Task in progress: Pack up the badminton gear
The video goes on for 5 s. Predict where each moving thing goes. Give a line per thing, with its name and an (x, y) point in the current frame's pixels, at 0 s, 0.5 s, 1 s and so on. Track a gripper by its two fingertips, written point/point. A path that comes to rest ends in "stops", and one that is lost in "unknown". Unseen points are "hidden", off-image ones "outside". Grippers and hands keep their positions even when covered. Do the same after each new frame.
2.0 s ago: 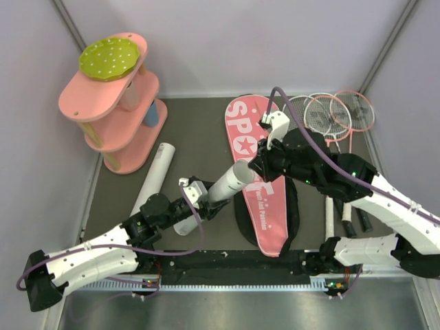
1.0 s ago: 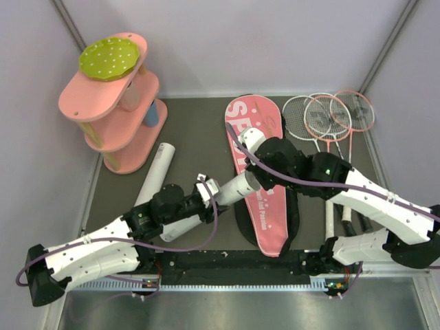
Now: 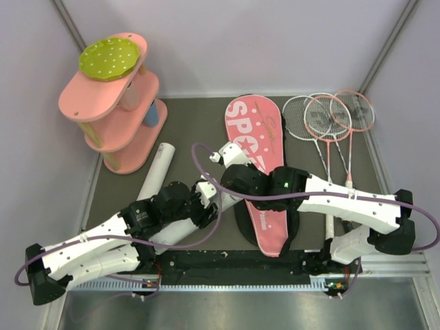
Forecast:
white shuttlecock tube: (200, 216) (200, 218) (200, 217) (201, 215) (211, 210) (215, 205) (214, 204) (212, 202) (209, 195) stops
robot's left gripper: (213, 202)/(220, 214) (213, 207)/(219, 220) (216, 203)/(223, 216) (218, 201)/(225, 214) (223, 193)/(230, 206) (224, 189)/(230, 203) (222, 189)/(230, 202) (223, 189)/(230, 202) (211, 178)/(220, 189) (211, 177)/(220, 188) (213, 180)/(222, 191)
robot's right gripper: (246, 181)/(246, 181) (241, 182)/(241, 182) (243, 177)/(243, 177) (242, 177)/(242, 177) (230, 159)/(233, 158) (206, 165)/(209, 162) (205, 162)/(208, 160) (205, 160)/(209, 157) (229, 155)/(245, 142) (224, 140)/(224, 140) (219, 148)/(219, 148)

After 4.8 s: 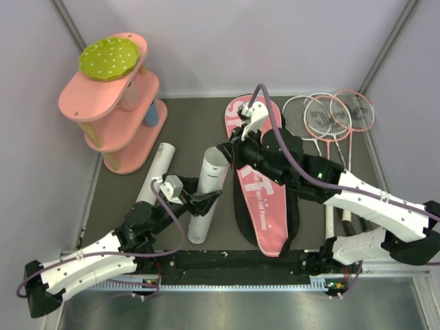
white shuttlecock tube: (208, 195) (209, 196) (193, 185) (181, 188) (180, 187) (180, 187) (182, 188) (181, 188) (179, 187) (180, 188) (183, 188)
pink racket bag: (260, 168) (260, 168) (260, 168) (260, 168) (260, 168) (257, 168) (253, 169) (253, 169) (253, 169) (250, 169) (256, 165)
robot's left gripper: (212, 179)/(222, 190) (213, 179)/(223, 190) (199, 155)/(213, 161) (187, 170)/(198, 176) (184, 158)/(202, 165) (236, 161)/(250, 172) (256, 176)/(269, 185) (255, 176)/(268, 184) (255, 177)/(268, 184) (254, 181)/(268, 188) (256, 173)/(270, 180)
robot's right gripper: (216, 146)/(216, 146) (227, 140)/(227, 140) (277, 140)/(280, 139) (280, 175)/(289, 176) (276, 175)/(287, 177) (276, 178)/(282, 179) (272, 173)/(272, 173) (276, 177)/(282, 178) (272, 179)/(276, 180) (266, 176)/(266, 176) (264, 167)/(264, 167)

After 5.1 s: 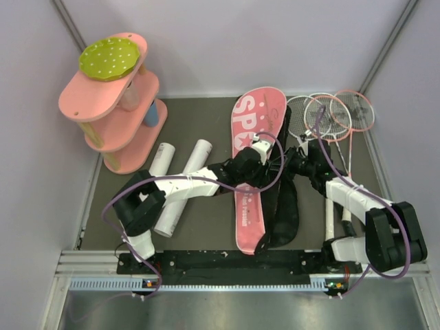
pink racket bag: (258, 164) (261, 162) (257, 158) (254, 150) (252, 149) (253, 150) (253, 150) (253, 150) (255, 148) (258, 154) (256, 154)
robot's left gripper: (259, 174)/(267, 178) (255, 178)/(255, 178) (251, 165)/(251, 165) (249, 159)/(249, 159) (248, 157)/(248, 157) (248, 156)/(248, 156) (247, 154)/(247, 154) (243, 154)/(243, 154) (248, 150)/(248, 150) (248, 158)/(248, 158) (246, 160)/(246, 160)
robot's right gripper: (263, 167)/(263, 167) (279, 163)/(290, 167) (264, 193)/(276, 198) (260, 213)/(268, 216) (269, 217)/(269, 217) (265, 215)/(265, 215) (269, 217)/(269, 217) (271, 221)/(271, 221) (278, 232)/(278, 232) (267, 210)/(277, 211) (285, 179)/(303, 182)

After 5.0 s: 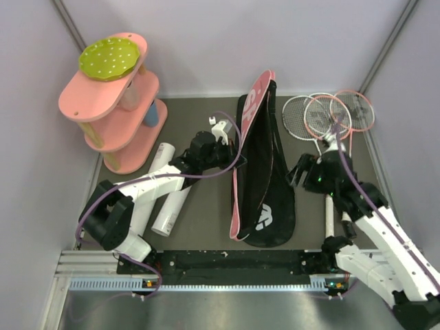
pink racket bag: (256, 154) (254, 155) (254, 154) (254, 149) (254, 144) (255, 142) (256, 143) (257, 145) (260, 152) (259, 156) (258, 159)
pink badminton racket: (329, 162) (329, 162) (326, 162) (299, 158) (275, 156) (274, 177) (266, 163) (257, 135) (263, 155) (262, 164) (261, 166)
robot's left gripper: (245, 160)/(245, 160) (244, 161)/(244, 161) (244, 161)/(244, 161) (244, 155)/(244, 155) (243, 148)/(243, 148) (245, 145)/(245, 145) (249, 149)/(249, 149) (252, 152)/(252, 152) (252, 155)/(252, 155) (252, 161)/(252, 161) (252, 161)/(252, 161)
robot's right gripper: (288, 175)/(306, 180) (328, 147)/(337, 151) (329, 154)/(330, 154) (315, 125)/(315, 125) (271, 142)/(271, 142) (269, 166)/(269, 166) (263, 148)/(263, 148) (255, 122)/(255, 124) (257, 142)/(259, 144) (259, 134)/(259, 134) (264, 157)/(271, 159)

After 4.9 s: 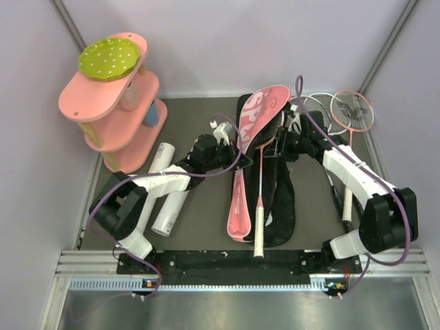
pink racket bag: (258, 159) (258, 157) (258, 156) (257, 155) (257, 159) (257, 162) (256, 164) (256, 164) (256, 161) (254, 151) (254, 150)
pink badminton racket: (262, 168) (260, 162) (258, 156) (256, 150) (256, 152) (256, 155) (256, 157) (256, 157) (255, 154) (253, 144) (253, 143)
pink badminton racket: (350, 151) (350, 151) (350, 151) (350, 151) (350, 151) (350, 151) (350, 151) (348, 147) (327, 143) (301, 188) (297, 194)
robot's left gripper: (252, 161)/(252, 161) (252, 161)/(252, 161) (250, 165)/(250, 165) (250, 164)/(250, 164) (251, 164)/(251, 164) (251, 166)/(251, 166) (250, 168)/(250, 168) (250, 168)/(250, 168) (249, 162)/(249, 162) (249, 151)/(249, 151) (249, 151)/(249, 151)
robot's right gripper: (265, 155)/(272, 157) (257, 171)/(263, 172) (256, 159)/(256, 159) (253, 145)/(253, 145) (254, 152)/(265, 156) (326, 128)/(339, 133) (355, 140)/(363, 143) (348, 146)/(348, 146) (324, 141)/(324, 141) (300, 182)/(300, 182) (296, 189)/(296, 189)

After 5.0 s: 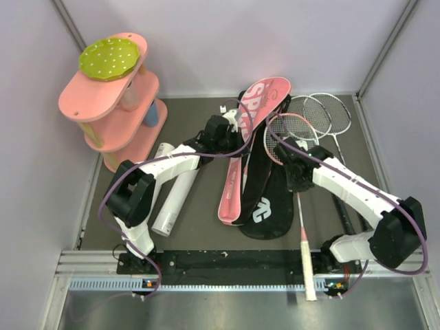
pink racket bag: (254, 149) (251, 156) (251, 160) (257, 161) (262, 160) (261, 162) (260, 170) (260, 171) (264, 165) (268, 160) (272, 155)
pink badminton racket: (253, 142) (249, 149) (248, 153) (256, 155) (261, 153) (261, 155) (260, 163) (262, 164) (265, 158) (269, 153) (273, 149)
pink badminton racket: (299, 196) (274, 180) (261, 170) (262, 164) (264, 157) (264, 160) (266, 170) (267, 173) (268, 166) (270, 159) (272, 153)
robot's left gripper: (249, 151)/(249, 151) (253, 156)/(253, 156) (254, 162)/(254, 162) (258, 166)/(258, 166) (257, 164)/(257, 164) (258, 162)/(258, 162) (260, 177)/(260, 177) (261, 178)/(261, 178) (261, 174)/(261, 174) (259, 167)/(259, 167) (252, 192)/(263, 200)
robot's right gripper: (298, 190)/(298, 190) (275, 171)/(275, 171) (254, 163)/(254, 163) (261, 150)/(261, 150) (264, 145)/(264, 145) (265, 146)/(265, 147) (266, 170)/(282, 171) (257, 196)/(266, 197) (257, 189)/(258, 189) (253, 178)/(254, 178) (259, 172)/(260, 172)

